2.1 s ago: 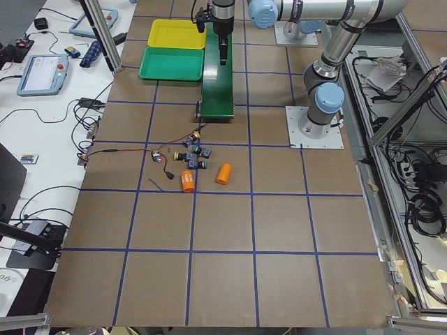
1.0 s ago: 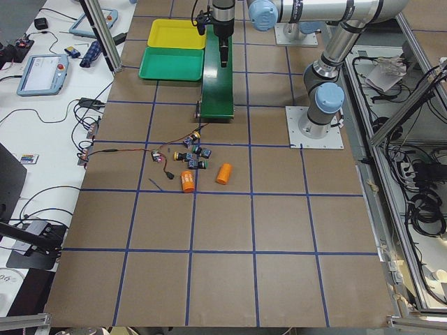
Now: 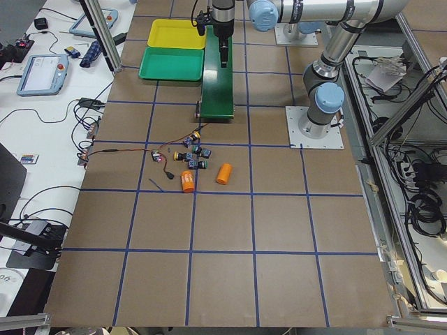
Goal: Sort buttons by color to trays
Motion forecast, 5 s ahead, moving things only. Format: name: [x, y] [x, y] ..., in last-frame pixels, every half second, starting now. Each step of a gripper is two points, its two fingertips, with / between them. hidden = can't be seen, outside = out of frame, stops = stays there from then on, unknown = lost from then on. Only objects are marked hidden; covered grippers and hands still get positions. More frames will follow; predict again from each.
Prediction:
orange cylinder with white print: [187, 181] [187, 181] [187, 181] [187, 181] [187, 181] [187, 181] [187, 181] [187, 181] [187, 181] [188, 177] [191, 146]
robot's left gripper: [224, 68]/[223, 54] [222, 74]/[220, 60] [213, 108]/[206, 92] [198, 157]/[193, 139] [186, 180]/[182, 162] [183, 182]/[179, 165] [185, 186]/[181, 168] [188, 189]/[184, 172] [188, 190]/[184, 173] [188, 189]/[184, 173] [183, 166]/[181, 150]

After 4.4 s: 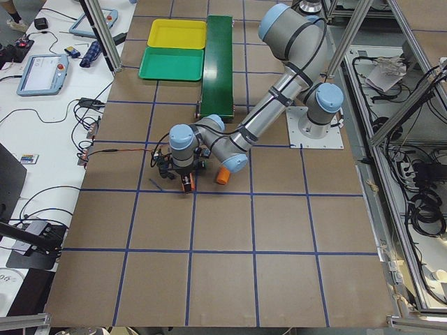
orange cylinder with white print: [187, 181] [191, 151] [195, 121] [202, 104] [211, 100] [213, 101] [213, 101] [212, 98] [213, 96] [213, 93] [213, 91]
robot's left gripper: [188, 190]/[184, 174] [184, 173]/[182, 157] [184, 124]/[186, 109] [202, 106]/[206, 93] [208, 107]/[212, 94] [211, 109]/[214, 95] [210, 104]/[213, 89] [207, 124]/[210, 108] [211, 160]/[216, 142] [212, 173]/[219, 156] [214, 176]/[220, 159]
robot's right gripper: outside outside outside outside outside outside outside outside [201, 2]/outside stops

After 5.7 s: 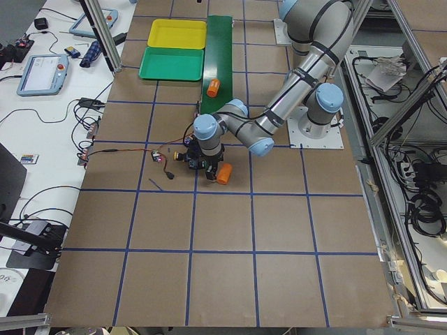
orange cylinder with white print: [213, 87] [213, 85] [214, 83] [214, 81] [214, 79] [214, 76] [214, 74] [214, 72] [214, 70] [216, 69] [218, 67]
plain orange cylinder: [223, 174] [224, 174] [224, 174] [224, 174] [223, 173] [221, 165] [216, 141] [212, 117] [209, 100] stops
robot's left gripper: [215, 178]/[221, 161] [216, 180]/[223, 163] [217, 180]/[224, 163] [219, 181]/[225, 164] [220, 181]/[226, 165] [215, 176]/[221, 160] [195, 139]/[199, 123] [196, 108]/[200, 94] [208, 108]/[211, 94] [211, 108]/[214, 94] [214, 101]/[217, 86]

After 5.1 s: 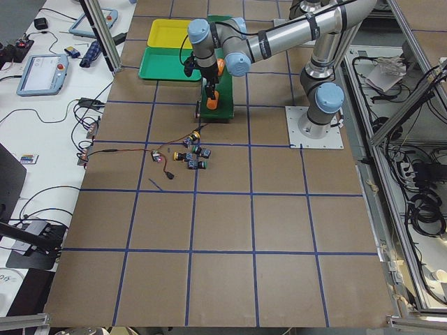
orange cylinder with white print: [219, 67] [218, 65] [217, 63] [217, 61] [218, 59] [218, 57] [218, 55] [218, 53] hidden hidden hidden
plain orange cylinder: [212, 100] hidden hidden hidden hidden [214, 88] [214, 86] [214, 84] [215, 82] [215, 80] [215, 77]
green push button: [198, 165] [198, 165] [198, 165] [198, 165] [198, 165] [198, 165] [198, 165] [197, 167] [201, 149] [207, 127] [212, 105]
robot's left gripper: [214, 99]/[217, 84] [210, 117]/[210, 100] [195, 148]/[198, 131] [191, 169]/[195, 152] [194, 171]/[196, 158] [195, 172]/[197, 157] [196, 173]/[199, 159] [196, 170]/[198, 162] [196, 150]/[198, 142] [203, 114]/[204, 106] [213, 106]/[214, 99]

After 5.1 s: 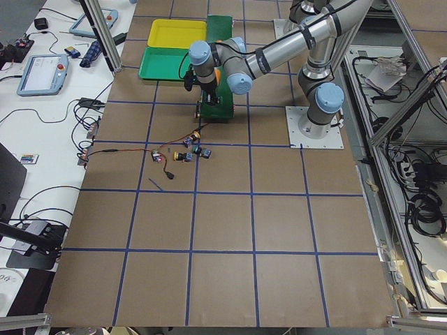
orange cylinder with white print: hidden hidden hidden hidden [218, 40] [218, 39] [218, 38] [219, 36] [219, 35] stops
plain orange cylinder: [215, 77] [215, 76] [216, 75] [216, 72] [217, 70] [217, 68] [218, 66] [218, 64] hidden hidden hidden
green push button: [214, 100] [214, 101] [215, 101] [215, 98] [216, 95] [216, 93] [216, 91] [217, 88] [217, 87] stops
yellow push button: [182, 156] [182, 156] [182, 156] [182, 156] [182, 156] [182, 156] [182, 156] [183, 154] [195, 135] [207, 115] [216, 102]
robot's left gripper: [214, 104]/[214, 97] [215, 105]/[215, 93] [200, 108]/[201, 92] [180, 133]/[184, 117] [176, 155]/[180, 142] [178, 160]/[181, 147] [180, 163]/[183, 149] [182, 159]/[183, 154] [187, 141]/[188, 135] [202, 112]/[203, 106] [218, 106]/[218, 100]

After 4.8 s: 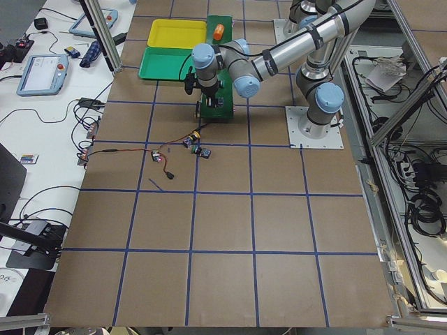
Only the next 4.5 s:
green push button: [217, 84] hidden hidden [217, 77] hidden hidden [217, 71] [217, 69] stops
yellow push button: [215, 102] [218, 102] [219, 102] [220, 102] [220, 99] hidden hidden hidden hidden [220, 88]
robot's left gripper: [215, 107]/[215, 101] [217, 107]/[217, 102] [217, 110]/[217, 95] [200, 111]/[200, 94] [192, 137]/[195, 120] [189, 150]/[194, 134] [192, 155]/[197, 142] [196, 159]/[200, 145] [197, 160]/[202, 146] [199, 160]/[203, 149]
robot's right gripper: outside outside [206, 1]/outside [207, 8]/outside [209, 19]/[210, 9] [208, 37]/[209, 27] [211, 58]/[211, 48] [210, 69]/[211, 59] [211, 67]/[213, 57] [215, 68]/[217, 59]

